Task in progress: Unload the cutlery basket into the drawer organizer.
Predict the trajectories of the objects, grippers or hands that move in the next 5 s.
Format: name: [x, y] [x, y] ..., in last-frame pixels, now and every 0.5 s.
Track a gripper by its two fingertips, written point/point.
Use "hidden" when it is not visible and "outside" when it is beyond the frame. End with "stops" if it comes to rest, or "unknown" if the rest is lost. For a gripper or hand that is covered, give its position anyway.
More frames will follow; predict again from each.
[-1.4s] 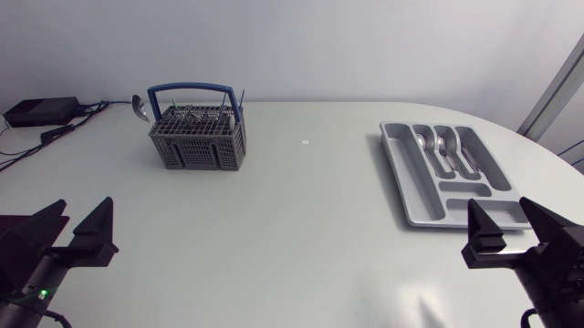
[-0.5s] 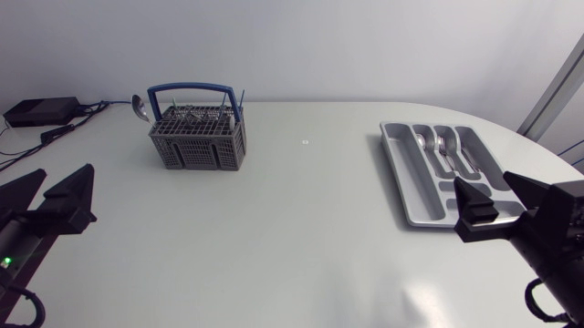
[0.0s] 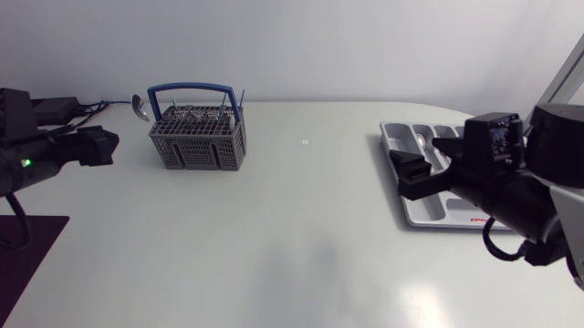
grey cutlery basket with blue handle: [198, 134] [198, 134] [198, 134] [198, 134] [198, 134] [204, 134] [242, 180] [254, 198] stops
large metal spoon: [151, 126] [151, 126] [151, 126] [151, 126] hidden hidden hidden hidden [199, 183] stops
robot's left gripper: [79, 151]/[124, 146] [116, 124]/[155, 127] [143, 87]/[174, 108] [167, 78]/[181, 107] [187, 84]/[190, 93] [193, 85]/[194, 89] [233, 125]/[233, 129] [248, 136]/[248, 150] [200, 74]/[218, 128] [198, 108]/[209, 146] [214, 128]/[218, 146]
robot's right gripper: [389, 155]/[435, 144] [349, 161]/[390, 147] [344, 179]/[379, 155] [344, 185]/[377, 158] [343, 186]/[377, 159] [345, 191]/[378, 164] [353, 191]/[387, 162] [357, 199]/[391, 169] [335, 199]/[366, 167] [300, 184]/[327, 157] [293, 171]/[303, 161]

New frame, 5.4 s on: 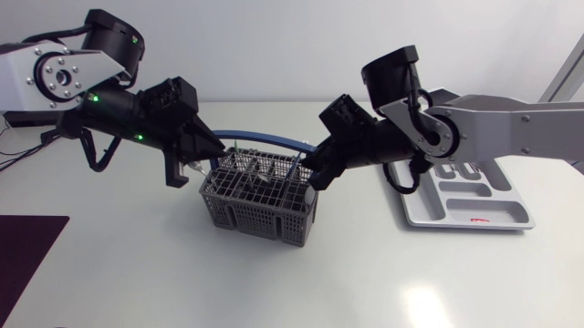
grey cutlery basket with blue handle: [261, 193] [273, 190] [273, 190] [275, 189] [277, 189] [277, 189] [276, 188] [273, 186] [269, 186] [266, 186] [263, 186]
large metal spoon: [208, 179] [221, 175] [221, 175] [222, 176] [224, 177] [224, 177] [223, 178] [218, 181] [215, 181] [211, 181] [208, 181]
robot's left gripper: [224, 153]/[225, 160] [228, 147]/[230, 157] [223, 126]/[229, 147] [225, 139]/[229, 159] [225, 149]/[227, 171] [177, 128]/[185, 149] [214, 177]/[218, 198] [219, 189]/[222, 212] [208, 190]/[213, 212] [179, 165]/[189, 189] [171, 136]/[192, 167]
robot's right gripper: [302, 164]/[307, 159] [315, 162]/[320, 157] [312, 169]/[330, 149] [324, 167]/[346, 145] [326, 164]/[349, 142] [350, 160]/[377, 133] [347, 190]/[372, 168] [327, 180]/[351, 159] [319, 183]/[343, 161] [333, 183]/[359, 160] [344, 180]/[372, 155]

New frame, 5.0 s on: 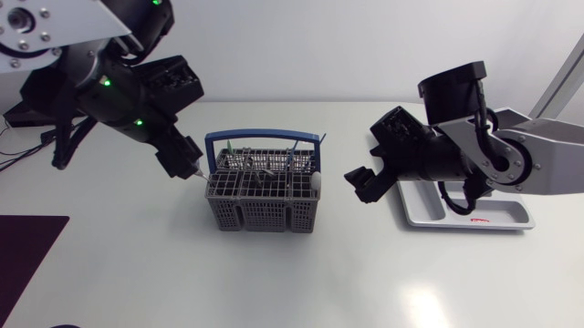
large metal spoon: [208, 181] [208, 181] [208, 181] [205, 177] [202, 173] [199, 168] [195, 161] [191, 154] stops
robot's left gripper: [171, 136]/[192, 167] [172, 139]/[200, 162] [178, 151]/[191, 160] [184, 157]/[186, 159] [184, 152]/[185, 152] [176, 141]/[177, 141] [174, 129]/[175, 130] [166, 123]/[167, 123] [159, 112]/[160, 113] [161, 122]/[162, 123] [158, 126]/[159, 127]
robot's right gripper: [344, 180]/[372, 155] [345, 194]/[372, 168] [345, 196]/[373, 169] [346, 196]/[373, 170] [347, 201]/[374, 174] [347, 199]/[375, 172] [346, 202]/[373, 174] [343, 203]/[371, 175] [320, 211]/[348, 177] [280, 229]/[307, 192] [253, 214]/[280, 180]

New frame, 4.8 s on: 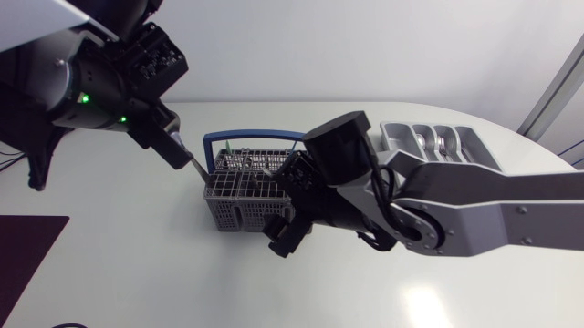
large metal spoon: [189, 155] [191, 155] [193, 155] [197, 152] [204, 150] [237, 169] [268, 185] [278, 194] [287, 202] stops
robot's left gripper: [161, 121]/[162, 122] [155, 123]/[157, 124] [164, 122]/[165, 123] [171, 115]/[172, 117] [166, 108]/[168, 109] [190, 126]/[192, 127] [231, 147]/[233, 148] [251, 155]/[253, 156] [256, 163]/[258, 164] stops
robot's right gripper: [265, 221]/[293, 186] [236, 218]/[264, 184] [232, 216]/[260, 183] [231, 220]/[258, 187] [231, 214]/[260, 180] [256, 200]/[292, 157] [262, 199]/[292, 162] [265, 202]/[291, 170] [272, 200]/[290, 178] [274, 202]/[282, 192] [273, 195]/[279, 188]

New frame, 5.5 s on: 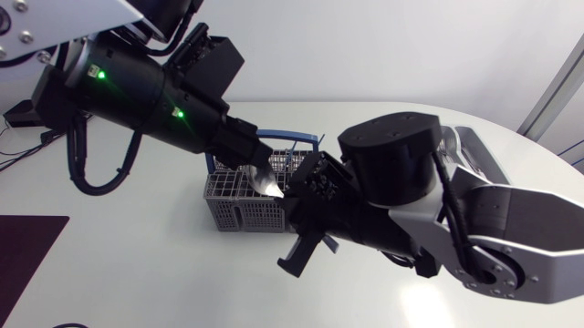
large metal spoon: [293, 203] [302, 214] [335, 215] [382, 196] [422, 173] [430, 156] [437, 138] [439, 141] [438, 148] [437, 153] [436, 153]
robot's left gripper: [258, 164]/[264, 167] [241, 146]/[271, 160] [225, 133]/[258, 147] [214, 124]/[251, 138] [221, 137]/[258, 161] [219, 152]/[254, 183] [219, 159]/[253, 192] [217, 164]/[251, 198] [218, 164]/[252, 198] [214, 161]/[249, 195] [220, 169]/[251, 209]
robot's right gripper: [276, 200]/[277, 199] [282, 214]/[283, 212] [316, 214]/[317, 213] [375, 190]/[376, 189] [411, 169]/[412, 168] [422, 154]/[423, 153] [432, 138]/[433, 138] [427, 137]/[428, 137] [424, 147]/[433, 146] [423, 130]/[450, 126] [395, 146]/[424, 138]

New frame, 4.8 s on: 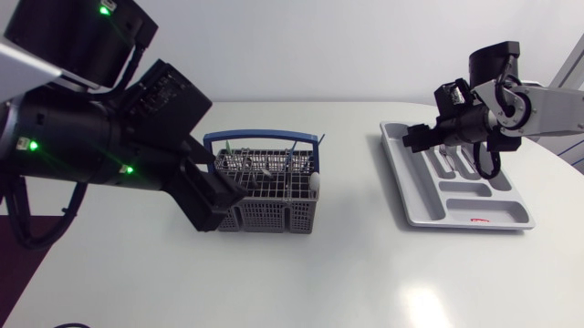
robot's left gripper: [213, 167]/[246, 204] [241, 177]/[271, 217] [234, 171]/[264, 208] [255, 159]/[266, 211] [267, 157]/[260, 205] [274, 171]/[257, 206] [277, 166]/[261, 193] [276, 166]/[260, 191] [275, 168]/[258, 191] [277, 174]/[260, 196] [278, 173]/[261, 195]
robot's right gripper: [409, 142]/[437, 136] [383, 152]/[413, 142] [341, 176]/[368, 164] [340, 190]/[365, 177] [342, 210]/[365, 193] [342, 211]/[364, 193] stops

